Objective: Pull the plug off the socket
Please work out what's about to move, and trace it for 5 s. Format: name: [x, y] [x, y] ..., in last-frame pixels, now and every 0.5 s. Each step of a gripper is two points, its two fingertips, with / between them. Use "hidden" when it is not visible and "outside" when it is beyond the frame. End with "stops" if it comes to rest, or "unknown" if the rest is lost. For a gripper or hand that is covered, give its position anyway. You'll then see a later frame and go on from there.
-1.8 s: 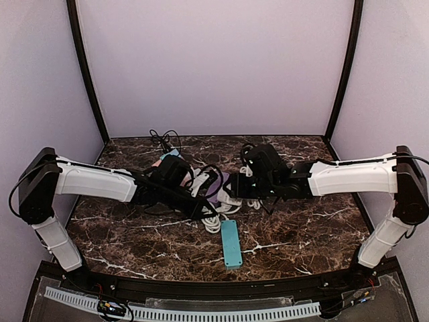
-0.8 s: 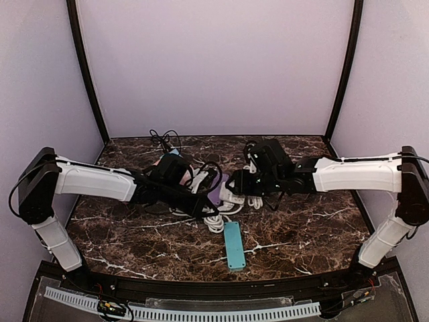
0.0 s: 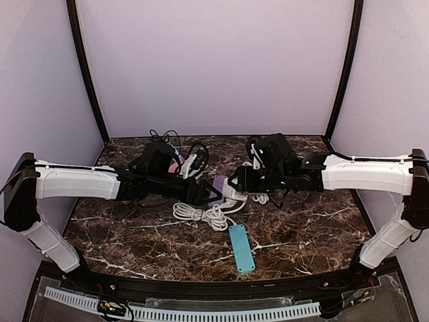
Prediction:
teal power strip: [242, 249] [242, 249] [242, 249] [242, 249] [244, 250] [245, 251] [246, 252] stops
robot's left gripper: [208, 195]/[221, 198] [215, 209]/[228, 212] [220, 210]/[230, 212] [224, 208]/[230, 209] stops

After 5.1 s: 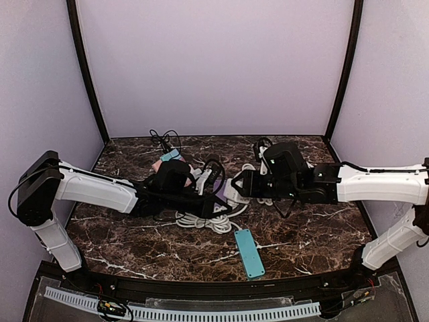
purple power strip: [221, 194] [221, 194] [221, 194] [221, 194] [221, 195] [220, 195] [219, 195] [218, 195] [215, 194] stops
white cube socket: [237, 191] [237, 190] [238, 189] [236, 188] [235, 186] [234, 185] [232, 184] [230, 184] [225, 186] [222, 187] [222, 187]
white plug with coiled cord: [205, 219] [205, 219] [206, 218] [205, 218] [205, 218] [205, 218] [204, 218] [203, 218] [199, 219] [195, 219] [195, 219]
robot's left gripper: [227, 209]/[229, 209] [227, 207]/[229, 207] [227, 207]/[229, 208] [226, 208]/[228, 208] [226, 207]/[228, 207] [224, 204]/[226, 204] [223, 204]/[225, 204] [221, 203]/[223, 203] [215, 206]/[216, 206] stops
robot's right gripper: [234, 182]/[248, 184] [235, 179]/[250, 182] [235, 179]/[250, 183] [233, 181]/[248, 182] [235, 179]/[249, 181] [232, 174]/[247, 178] [229, 174]/[245, 177] [228, 175]/[242, 175] [230, 171]/[253, 175] [229, 185]/[253, 191] [211, 188]/[236, 193]

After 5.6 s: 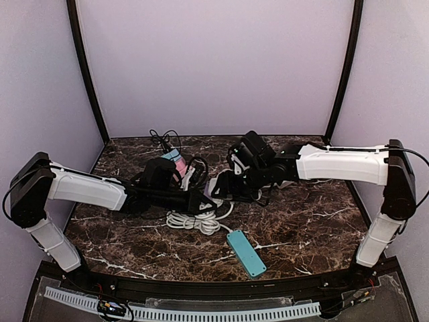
white cube socket: [222, 187] [222, 187] [222, 186] [225, 184] [228, 184] [228, 184] [228, 182] [229, 179] [227, 178] [224, 176] [229, 173]
white plug with coiled cord: [195, 219] [195, 219] [196, 218] [198, 217] [201, 217] [201, 217] [202, 216] [203, 216] [204, 215] [203, 213] [204, 211]
robot's left gripper: [213, 207]/[215, 206] [213, 207]/[215, 207] [214, 206]/[215, 206] [215, 205]/[217, 205] [220, 204]/[222, 204] [220, 203]/[222, 204] [219, 202]/[221, 202] [218, 198]/[220, 198] [218, 198]/[220, 198] [216, 196]/[217, 196] [216, 192]/[218, 192]
robot's right gripper: [213, 196]/[229, 199] [214, 195]/[229, 198] [216, 194]/[231, 196] [218, 193]/[233, 195] [223, 190]/[238, 194] [224, 191]/[239, 194] [223, 190]/[237, 192] [222, 183]/[238, 188] [221, 184]/[237, 188] [221, 185]/[234, 185] [223, 179]/[238, 183]

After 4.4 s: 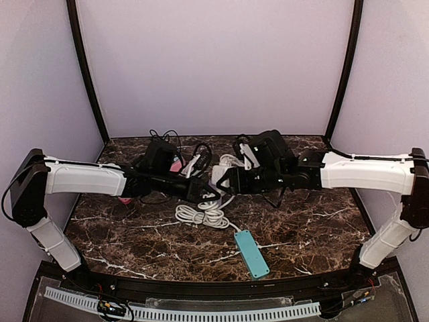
teal power strip: [252, 255] [252, 255] [254, 255] [260, 263] [257, 264] [254, 266] [248, 264] [237, 255] [231, 253] [232, 257] [231, 257]
purple power strip: [216, 193] [216, 193] [217, 193] [246, 199] [251, 203] [251, 210] [247, 213] [239, 206] [234, 205] [232, 214] [233, 223]
white cube socket: [224, 176] [227, 173] [237, 169] [256, 170] [259, 170] [256, 173] [256, 174] [254, 172] [248, 169] [245, 172] [242, 178]
white plug with coiled cord: [203, 213] [204, 211] [209, 211] [218, 211] [210, 207] [201, 208] [196, 198] [198, 174] [193, 178] [181, 212] [177, 226]
robot's left gripper: [216, 196]/[217, 196] [217, 192]/[218, 193] [216, 195]/[217, 195] [209, 200]/[211, 199] [202, 195]/[203, 194] [192, 201]/[194, 200] [186, 200]/[188, 199] [196, 154]/[197, 152] [194, 155]/[195, 154] [168, 203]/[170, 202] [161, 218]/[170, 214]
robot's right gripper: [220, 185]/[234, 185] [223, 179]/[238, 182] [223, 178]/[238, 185] [248, 174]/[263, 179] [252, 175]/[267, 179] [249, 180]/[264, 182] [248, 180]/[263, 182] [249, 175]/[264, 179] [238, 173]/[253, 177] [239, 178]/[253, 181] [234, 184]/[249, 185]

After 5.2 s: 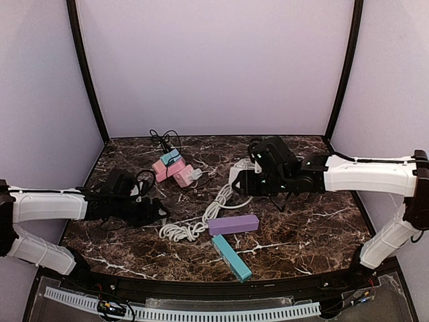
teal power strip: [231, 258] [231, 258] [231, 258] [231, 258] [231, 258] [231, 258] [231, 258] [231, 257] [232, 258] [235, 263] [237, 265]
purple power strip: [233, 224] [233, 224] [233, 224] [233, 224] [233, 224] [233, 224] [233, 223] [232, 223] [232, 224] [232, 230] [232, 233]
white cube socket: [241, 179] [233, 178] [230, 179] [227, 179] [223, 179] [221, 182] [211, 186] [204, 193] [203, 205] [204, 210] [204, 210]
robot's left gripper: [154, 220]/[169, 214] [168, 189]/[184, 185] [200, 179]/[211, 173] [213, 188]/[225, 179] [218, 190]/[231, 179] [218, 190]/[230, 179] [207, 191]/[221, 182] [194, 192]/[207, 188] [200, 203]/[207, 206] [201, 206]/[206, 209] [202, 209]/[206, 211]
robot's right gripper: [234, 186]/[249, 186] [230, 190]/[243, 186] [225, 192]/[236, 187] [222, 194]/[233, 189] [218, 194]/[230, 187] [217, 197]/[229, 189] [217, 195]/[236, 182] [237, 190]/[256, 179] [234, 186]/[244, 176] [219, 209]/[226, 202] [220, 210]/[220, 209]

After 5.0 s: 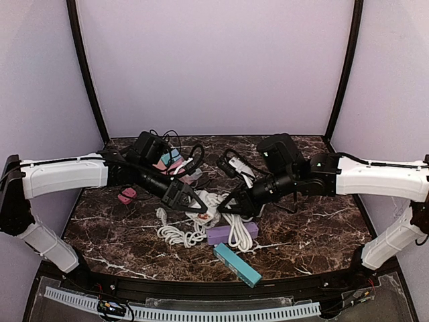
white cube socket: [204, 210] [206, 205] [210, 199] [213, 193] [214, 193] [214, 192] [215, 192] [217, 195] [218, 196] [216, 197] [212, 199]
robot's left gripper: [202, 208]/[206, 211] [197, 192]/[210, 193] [200, 195]/[213, 189] [201, 200]/[215, 192] [207, 198]/[215, 192] [208, 197]/[215, 192] [208, 197]/[216, 193] [207, 198]/[216, 194] [208, 201]/[216, 196] [208, 199]/[215, 195] [205, 197]/[213, 194]
robot's right gripper: [219, 210]/[220, 209] [227, 205]/[229, 204] [228, 196]/[230, 195] [226, 195]/[228, 194] [226, 195]/[228, 194] [227, 195]/[229, 194] [228, 196]/[230, 195] [228, 199]/[230, 198] stops

